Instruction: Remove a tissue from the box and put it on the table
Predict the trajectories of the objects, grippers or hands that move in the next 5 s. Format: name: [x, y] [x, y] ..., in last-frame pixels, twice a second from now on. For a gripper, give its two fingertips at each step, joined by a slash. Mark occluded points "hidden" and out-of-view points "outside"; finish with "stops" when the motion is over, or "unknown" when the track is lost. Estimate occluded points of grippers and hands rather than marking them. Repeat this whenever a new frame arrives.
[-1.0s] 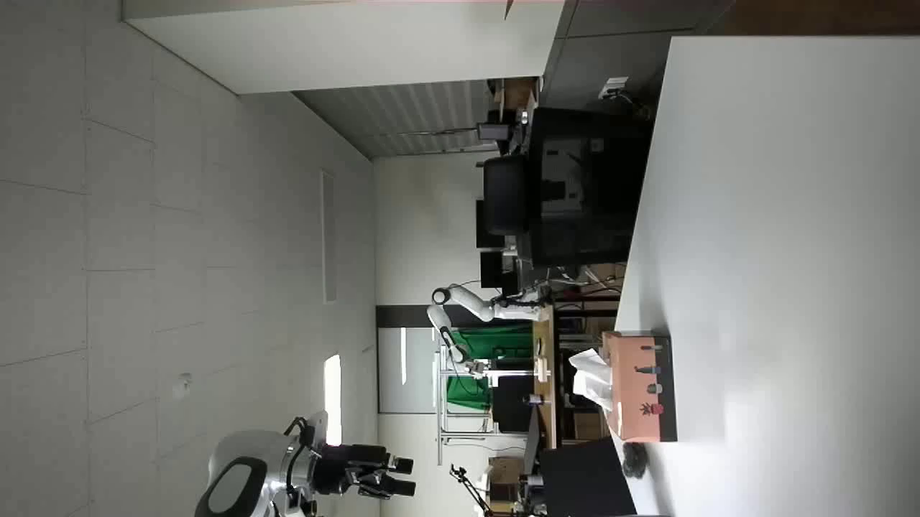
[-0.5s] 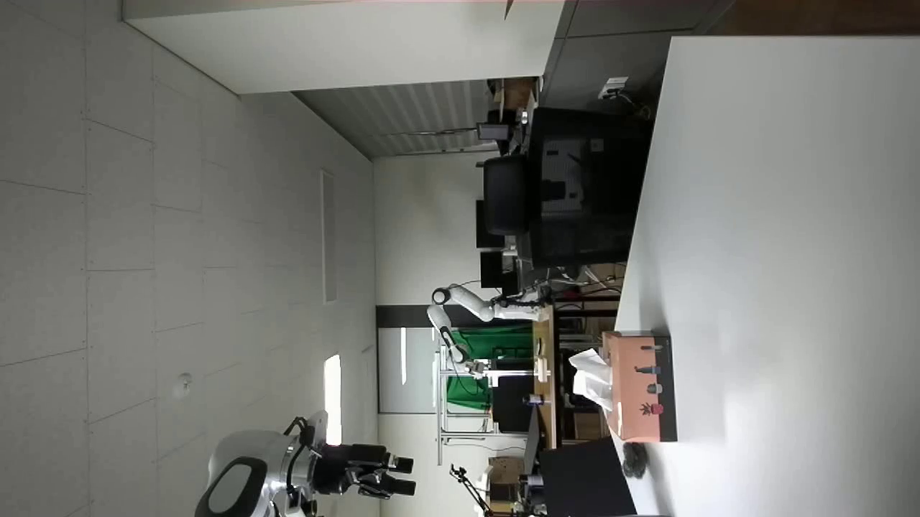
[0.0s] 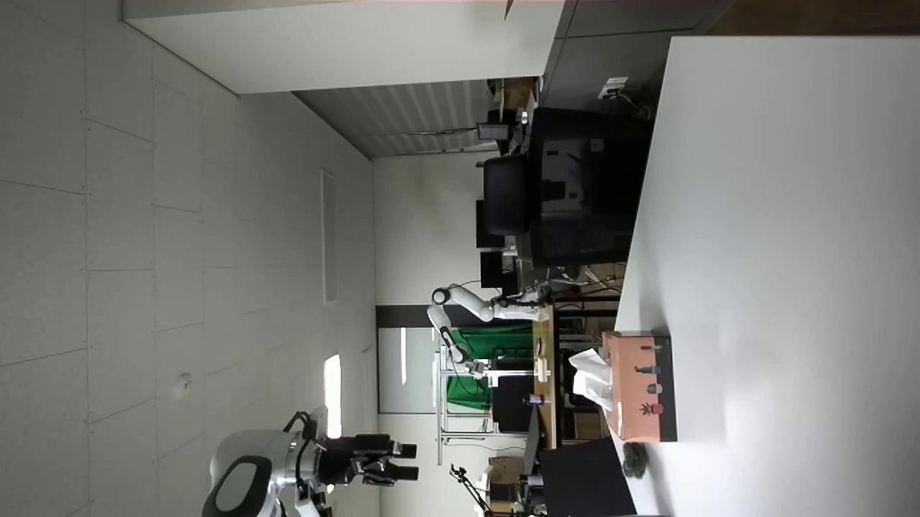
white tissue: [594, 378] [594, 377] [594, 377] [593, 375] [593, 373] [592, 371] [592, 374] [593, 375] [592, 374] [575, 374] [545, 361]
black robot gripper: [417, 451]/[418, 474] [490, 426]/[485, 443] [562, 401]/[552, 411] [608, 385]/[594, 390] [597, 387]/[587, 389] [590, 386]/[581, 387] [595, 378]/[585, 382] [603, 377]/[593, 382] [598, 376]/[594, 379] [564, 371]/[563, 374] [530, 362]/[529, 365]

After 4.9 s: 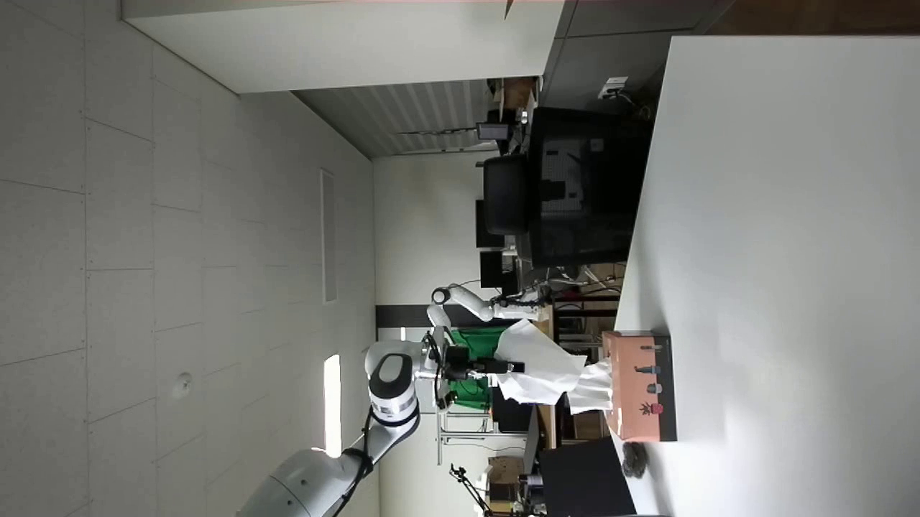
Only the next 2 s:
white tissue: [538, 365] [590, 338] [643, 333] [696, 339] [749, 345]
black robot gripper: [525, 366]/[523, 369] [568, 338]/[566, 341] [596, 328]/[593, 334] [616, 326]/[612, 338] [636, 325]/[630, 341]

